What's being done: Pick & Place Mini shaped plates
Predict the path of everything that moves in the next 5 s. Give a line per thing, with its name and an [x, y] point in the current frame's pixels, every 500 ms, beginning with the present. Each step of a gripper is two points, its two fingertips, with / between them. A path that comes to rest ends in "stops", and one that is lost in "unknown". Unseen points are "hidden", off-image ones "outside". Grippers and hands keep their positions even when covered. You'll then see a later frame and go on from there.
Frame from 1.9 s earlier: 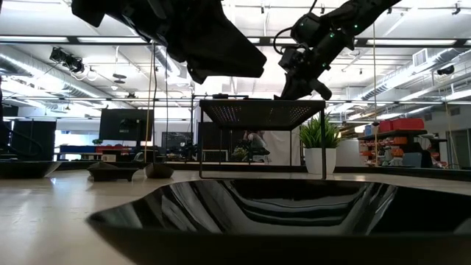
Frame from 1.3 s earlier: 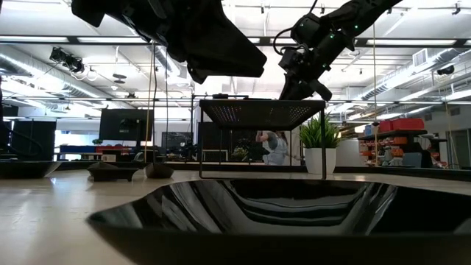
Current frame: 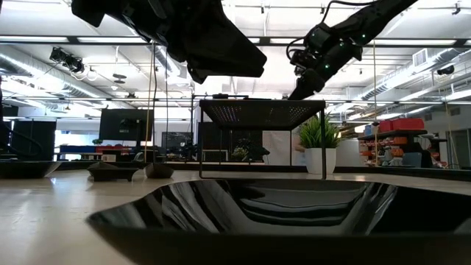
robot's right gripper: [285, 104]/[285, 104] [286, 108]/[286, 108] [287, 109]/[287, 109] [288, 105]/[288, 105] [289, 40]/[289, 40] [372, 1]/[372, 1] outside outside outside outside outside

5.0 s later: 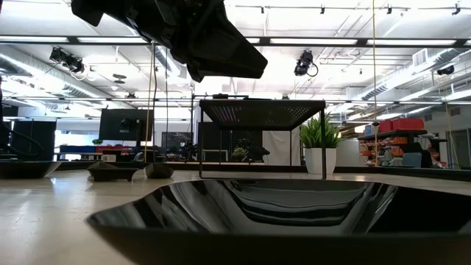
black square plate: hidden hidden hidden hidden hidden hidden [374, 19] [253, 54] [253, 96] [261, 93] [263, 95]
robot's left gripper: [262, 73]/[265, 65] [262, 73]/[265, 64] [262, 73]/[265, 65] [262, 73]/[265, 65] [262, 73]/[265, 64] [256, 74]/[258, 66] [240, 83]/[242, 78] stops
robot's right gripper: outside outside outside outside outside outside [401, 4]/[401, 4] [258, 47]/[258, 47] [255, 91]/[255, 91] [262, 89]/[262, 89] [265, 91]/[265, 90]

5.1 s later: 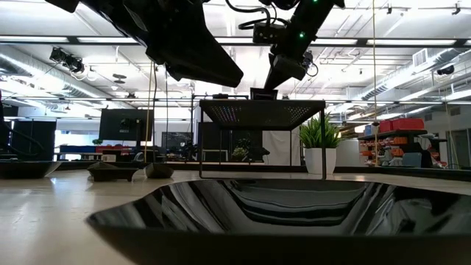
glossy black angular plate: [294, 225] [294, 225] [294, 225] [294, 225] [294, 225] [294, 225] [298, 224] [313, 194] [302, 57] [288, 22] [271, 55]
robot's left gripper: [239, 83]/[240, 77] [239, 83]/[240, 77] [236, 82]/[237, 77] [251, 27]/[253, 21] outside [217, 124]/[135, 159] [210, 188]/[137, 227] [223, 180]/[196, 195] [276, 74]/[275, 74] [266, 5]/[266, 5] [234, 85]/[234, 85]
robot's right gripper: [265, 91]/[265, 90] [268, 82]/[268, 78] [309, 53]/[308, 54] [378, 48]/[377, 48] [367, 72]/[367, 72] [357, 74]/[357, 74] [358, 75]/[357, 75] [359, 78]/[358, 78] [359, 79]/[358, 79] [360, 81]/[359, 81] [354, 81]/[353, 82]

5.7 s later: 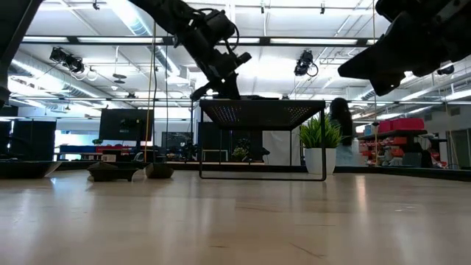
black square plate: [113, 174] [113, 174] [113, 174] [113, 174] [113, 174] [113, 174] [113, 174] [113, 174] [111, 174] [111, 173] [135, 138]
robot's left gripper: [241, 102]/[240, 103] [242, 105]/[242, 105] [242, 106]/[239, 109] [245, 80]/[240, 86] [224, 18]/[222, 17] [98, 54]/[97, 52] [117, 150]/[117, 156] [120, 164]/[119, 169] [113, 168]/[111, 173] [111, 171]/[111, 172] [115, 134]/[115, 134]
robot's right gripper: [340, 72]/[339, 73] [340, 73]/[340, 74] [340, 73]/[340, 74] [341, 77]/[341, 77] [343, 82]/[342, 83] [342, 80]/[341, 81] [329, 69]/[328, 70] [327, 73]/[326, 74] stops

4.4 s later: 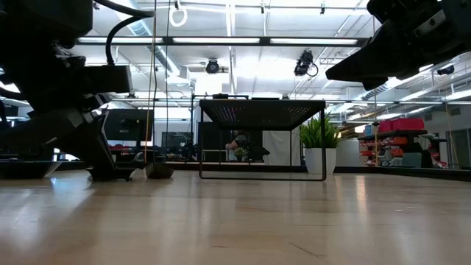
black square plate: [111, 174] [123, 154] [193, 77] [279, 32] [264, 85] [266, 94] stops
robot's left gripper: [111, 171]/[111, 172] [107, 150]/[107, 150] [203, 36]/[203, 36] [280, 24]/[280, 24] [267, 81]/[267, 81] [267, 87]/[267, 87] [268, 84]/[269, 87] [267, 84]/[267, 85] [267, 85]/[267, 85] [267, 85]/[268, 87] [268, 88]/[268, 89]
robot's right gripper: [327, 75]/[327, 76] [327, 75]/[327, 76] [334, 73]/[333, 74] [358, 67]/[356, 68] stops

